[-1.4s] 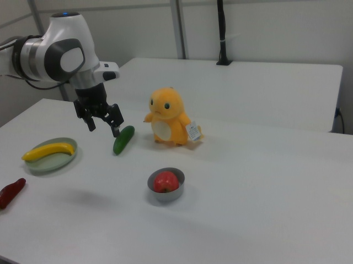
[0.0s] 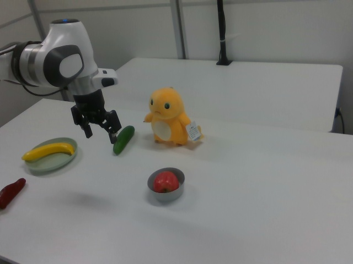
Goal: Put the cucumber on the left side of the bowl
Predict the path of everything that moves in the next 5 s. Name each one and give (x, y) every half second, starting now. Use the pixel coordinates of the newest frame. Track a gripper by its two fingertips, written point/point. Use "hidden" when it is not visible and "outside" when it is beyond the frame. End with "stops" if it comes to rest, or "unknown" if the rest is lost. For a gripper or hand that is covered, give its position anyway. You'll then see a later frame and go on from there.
green cucumber: (124, 140) (124, 140) (124, 140) (124, 140) (124, 140) (125, 140) (124, 136) (123, 132) (125, 145) (126, 159) (128, 171)
gripper: (113, 142)/(90, 137) (115, 133)/(93, 129) (123, 125)/(102, 123) (116, 126)/(95, 125) (125, 131)/(105, 131) (131, 137)/(115, 138) (130, 139)/(121, 140) (125, 132)/(115, 133) (120, 150)/(109, 151) (127, 166)/(115, 166) (132, 171)/(121, 171)

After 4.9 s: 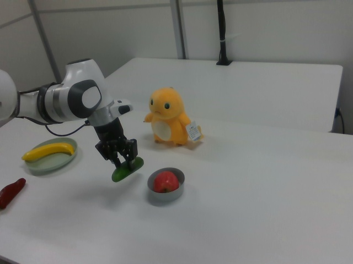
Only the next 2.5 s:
green cucumber: (127, 169) (130, 177) (133, 185) stops
gripper: (132, 169)/(120, 170) (135, 176)/(123, 176) (138, 173)/(120, 173) (132, 150)/(110, 147) (120, 135)/(99, 129) (117, 138)/(97, 130)

